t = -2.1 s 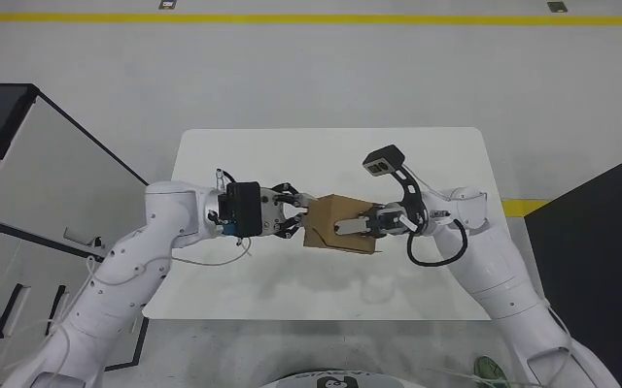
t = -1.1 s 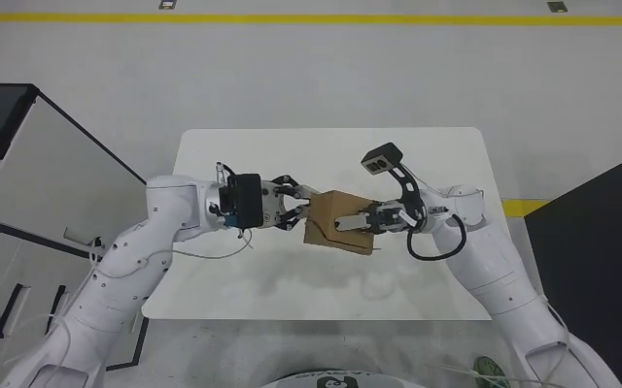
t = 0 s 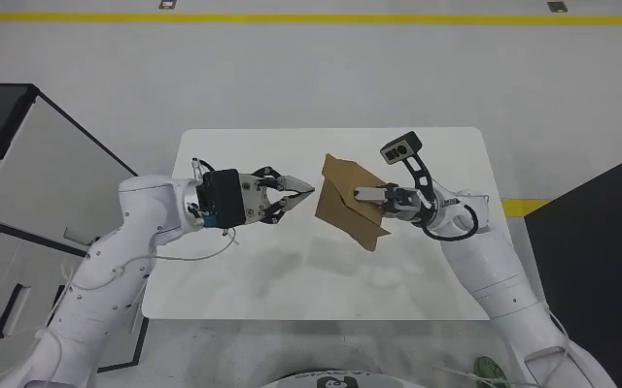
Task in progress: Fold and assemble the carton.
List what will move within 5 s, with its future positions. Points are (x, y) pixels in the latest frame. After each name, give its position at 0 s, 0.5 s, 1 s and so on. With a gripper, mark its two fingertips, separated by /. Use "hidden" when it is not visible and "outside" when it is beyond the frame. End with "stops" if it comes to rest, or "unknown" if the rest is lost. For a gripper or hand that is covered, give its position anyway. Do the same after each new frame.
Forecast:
brown cardboard carton: (350, 201) (350, 203) (351, 205) (351, 206) (351, 206) (350, 207) (349, 209) (353, 208) (358, 208) (359, 213) (360, 215)
left gripper: (315, 188)/(315, 190) (324, 197)/(324, 199) (334, 207)/(334, 209) (332, 203)/(332, 205) (323, 192)/(323, 193) (313, 181)/(313, 183) (316, 184)/(316, 186) (323, 195)/(323, 197) (331, 207)/(331, 209) (338, 214)/(338, 216) (332, 211)/(332, 213)
right gripper: (355, 194)/(356, 197) (353, 196)/(354, 199) (351, 199)/(352, 202) (351, 200)/(352, 203) (352, 200)/(354, 203) (350, 202)/(352, 204) (345, 203)/(347, 206) (350, 203)/(352, 206) (357, 204)/(358, 207) (358, 212)/(360, 215) (360, 214)/(361, 216)

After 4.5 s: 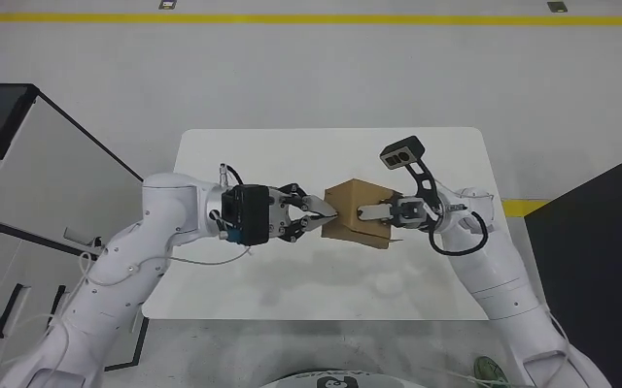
brown cardboard carton: (359, 213) (360, 215) (360, 217) (360, 219) (360, 220) (360, 221) (361, 227) stops
left gripper: (338, 214)/(338, 216) (332, 211)/(332, 213) (334, 212)/(334, 214) (338, 216)/(338, 218) (341, 221)/(341, 223) (341, 226)/(341, 228) (343, 230)/(343, 232) (336, 221)/(336, 223) (329, 211)/(329, 213) (322, 182)/(326, 232) (305, 165)/(310, 255)
right gripper: (358, 212)/(360, 215) (360, 214)/(361, 216) (359, 217)/(360, 219) (357, 222)/(359, 224) (355, 226)/(357, 228) (353, 228)/(355, 229) (352, 234)/(354, 236) (360, 232)/(362, 234) (367, 231)/(369, 233) (372, 230)/(374, 232) (371, 235)/(373, 237)

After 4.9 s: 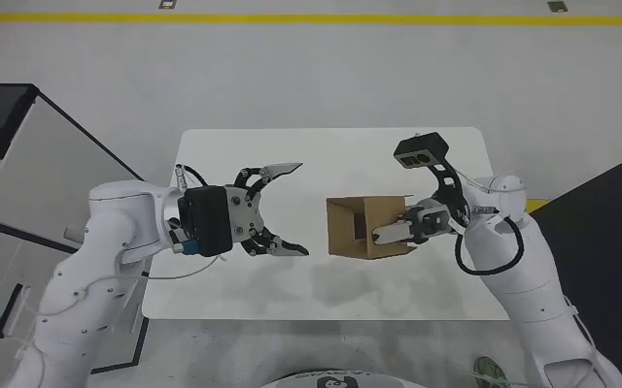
brown cardboard carton: (366, 227) (360, 219) (345, 223) (347, 225) (345, 221) (342, 223) (341, 225) (340, 228) stops
left gripper: (303, 163)/(309, 253) (314, 175)/(316, 264) (329, 184)/(327, 261) (333, 199)/(330, 244) (328, 184)/(325, 269) (335, 193)/(334, 255) (335, 195)/(333, 258) (335, 197)/(332, 261) (334, 198)/(330, 266) stops
right gripper: (373, 237)/(375, 239) (361, 228)/(363, 230) (342, 231)/(344, 233) (342, 232)/(344, 234) (338, 228)/(340, 230) (330, 228)/(332, 230) (329, 231)/(331, 233) (327, 235)/(329, 236) (325, 238)/(327, 239) stops

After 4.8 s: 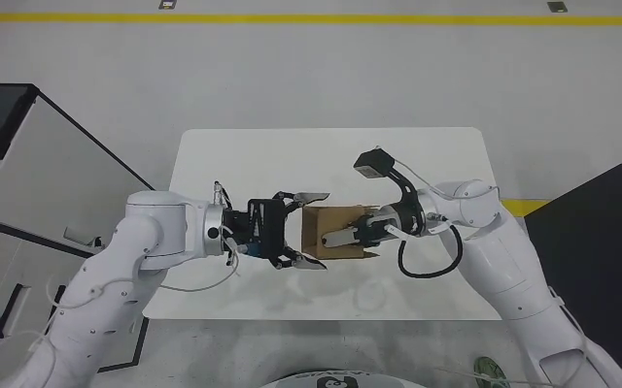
brown cardboard carton: (336, 232) (336, 230) (335, 227) (335, 227) (338, 221) (348, 216) (358, 217) (361, 212) stops
left gripper: (329, 194)/(327, 269) (333, 199)/(330, 262) (333, 200)/(330, 258) (333, 199)/(330, 257) (333, 193)/(331, 252) (338, 186)/(335, 247) (344, 186)/(341, 249) (328, 180)/(329, 247) (324, 181)/(328, 247) (322, 181)/(328, 247) (325, 183)/(333, 249)
right gripper: (322, 241)/(325, 242) (320, 238)/(323, 239) (319, 235)/(322, 236) (329, 232)/(332, 227) (360, 219)/(352, 217) (401, 210)/(381, 210) (409, 211)/(411, 212) (438, 199)/(438, 205) (441, 190)/(440, 198) (441, 182)/(440, 191) (427, 174)/(428, 182)

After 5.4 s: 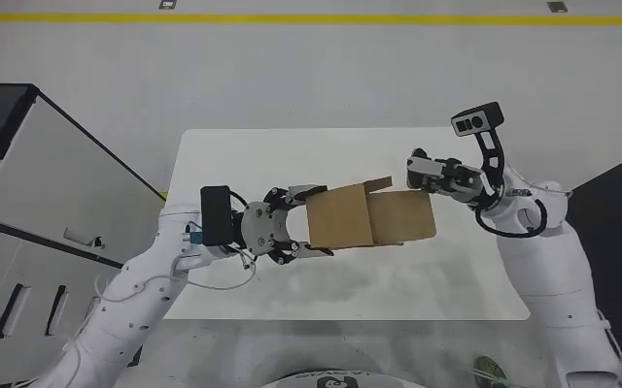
brown cardboard carton: (364, 215) (364, 222) (362, 223) (359, 223) (353, 220) (350, 218) (350, 219) (350, 218) (348, 218) (345, 217) (334, 202)
left gripper: (328, 187)/(333, 254) (327, 191)/(332, 257) (324, 191)/(331, 256) (322, 191)/(329, 255) (318, 189)/(325, 252) (316, 188)/(324, 250) (319, 188)/(326, 250) (319, 188)/(327, 250) (317, 188)/(324, 251) (313, 187)/(321, 250) (299, 174)/(311, 235)
right gripper: (407, 164)/(408, 172) (382, 178)/(384, 183) (390, 173)/(392, 180) (393, 173)/(395, 179) (374, 187)/(376, 192) (361, 194)/(363, 199) (359, 195)/(361, 199) (359, 196)/(361, 201) (357, 197)/(359, 202) (359, 198)/(361, 203) (371, 197)/(373, 202)

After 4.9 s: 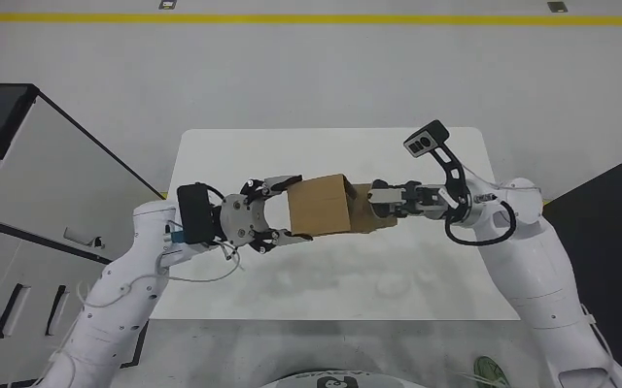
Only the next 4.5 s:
brown cardboard carton: (336, 206) (327, 190) (331, 193) (332, 203) (332, 208) stops
left gripper: (302, 178)/(313, 239) (289, 163)/(305, 225) (293, 167)/(309, 230) (299, 175)/(313, 240) (302, 180)/(316, 244) (306, 184)/(320, 250) (306, 184)/(319, 249) stops
right gripper: (368, 196)/(370, 201) (376, 201)/(379, 206) (370, 204)/(372, 209) (362, 205)/(364, 209) (356, 210)/(358, 213) (352, 214)/(354, 217) (350, 215)/(352, 218) stops

